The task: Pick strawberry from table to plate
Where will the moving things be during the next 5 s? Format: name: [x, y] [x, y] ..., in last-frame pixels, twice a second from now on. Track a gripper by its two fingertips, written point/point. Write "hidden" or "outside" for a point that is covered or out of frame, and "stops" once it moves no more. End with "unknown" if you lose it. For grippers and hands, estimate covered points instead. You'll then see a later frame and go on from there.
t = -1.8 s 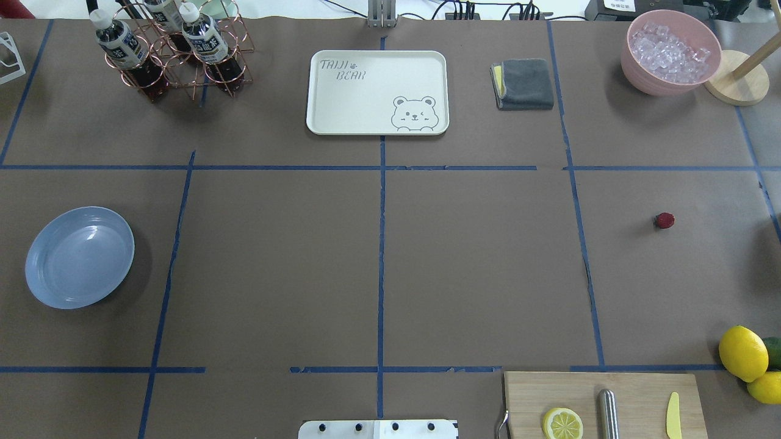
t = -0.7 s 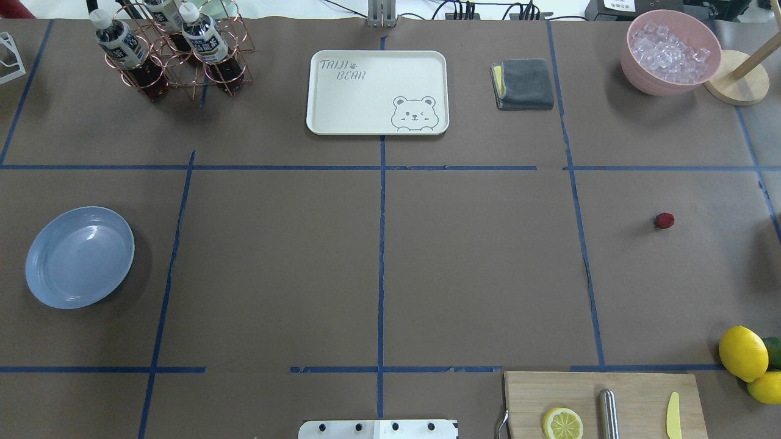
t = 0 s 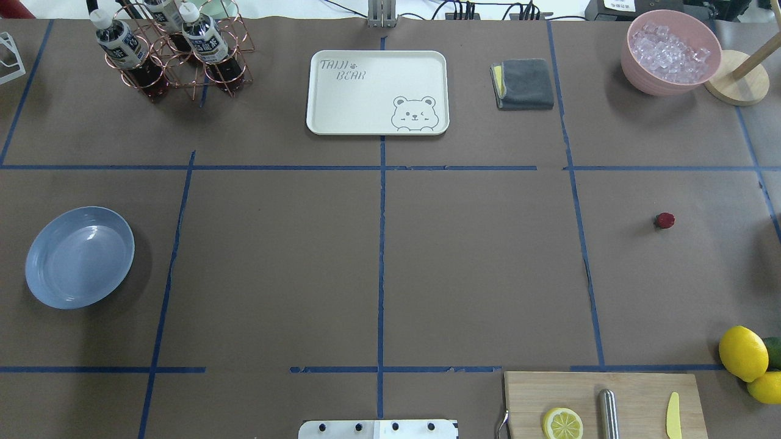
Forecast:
blue plate: [79, 257] [79, 257] [79, 257] [79, 257] [79, 257] [79, 257] [78, 256] [97, 249] [170, 216] [243, 183] [325, 195]
robot's left gripper: outside outside/[13, 216] [3, 241]/[41, 236] [18, 250]/[49, 247] [29, 252]/[47, 251] [34, 254]/[46, 253] [35, 257]/[42, 256] [35, 267]/[37, 267] [57, 228]/[59, 228] [180, 201]/[182, 200] [281, 214]/[282, 212]
robot's right gripper: outside outside outside outside outside outside outside outside outside outside [760, 136]/outside

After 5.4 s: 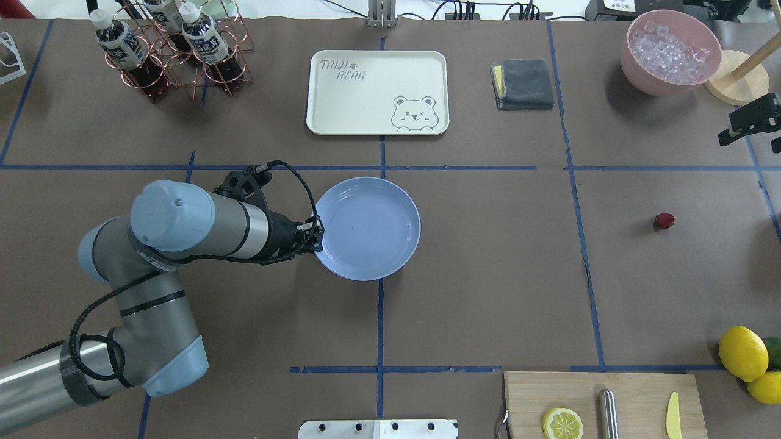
blue plate: [366, 228] [384, 252] stops
red strawberry: [664, 221] [664, 221] [664, 221] [664, 221] [664, 221] [664, 221] [664, 221] [664, 221] [661, 219] [612, 199] [564, 178]
robot's left gripper: [316, 245]/[318, 244] [335, 268]/[338, 267] [307, 256]/[329, 245] [273, 228]/[316, 209] [254, 204]/[298, 185] [251, 200]/[294, 181] [250, 199]/[293, 180] [250, 199]/[293, 180] [250, 199]/[294, 180] [231, 180]/[276, 162] [178, 150]/[228, 143]
robot's right gripper: [726, 140]/[775, 146] [707, 142]/[756, 149] [703, 161]/[752, 167] [692, 197]/[738, 197] [661, 217]/[703, 215] [647, 211]/[688, 210] [647, 214]/[682, 213] [649, 218]/[681, 216] [657, 218]/[671, 217] [646, 195]/[660, 194] [553, 176]/[569, 176]

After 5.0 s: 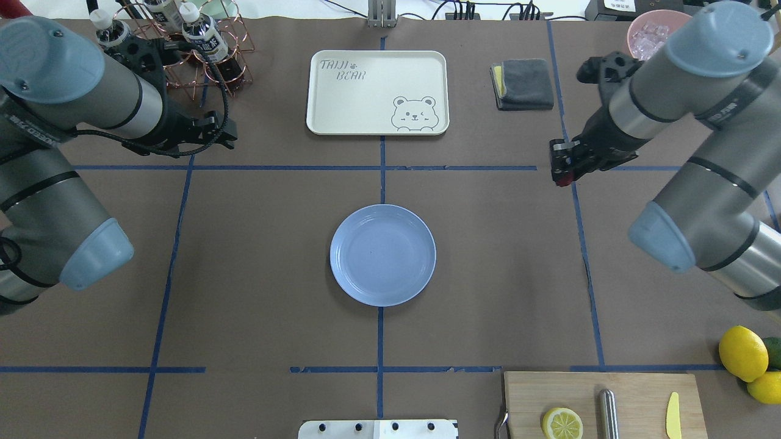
red strawberry: [564, 178] [480, 210] [408, 244] [391, 251] [383, 249] stops
robot's left gripper: [178, 150]/[228, 143] [92, 114]/[147, 118] [31, 99]/[88, 109] [23, 98]/[80, 109] [23, 99]/[80, 110] [24, 100]/[81, 110] [24, 100]/[80, 111] [4, 96]/[60, 108] outside outside outside
robot's right gripper: [553, 176]/[569, 176] [446, 213]/[462, 213] [400, 246]/[415, 245] [382, 251]/[397, 250] [375, 247]/[390, 246] [374, 251]/[395, 248] [356, 247]/[402, 242] [409, 195]/[457, 191] [555, 137]/[601, 127] [723, 149]/[767, 135] outside

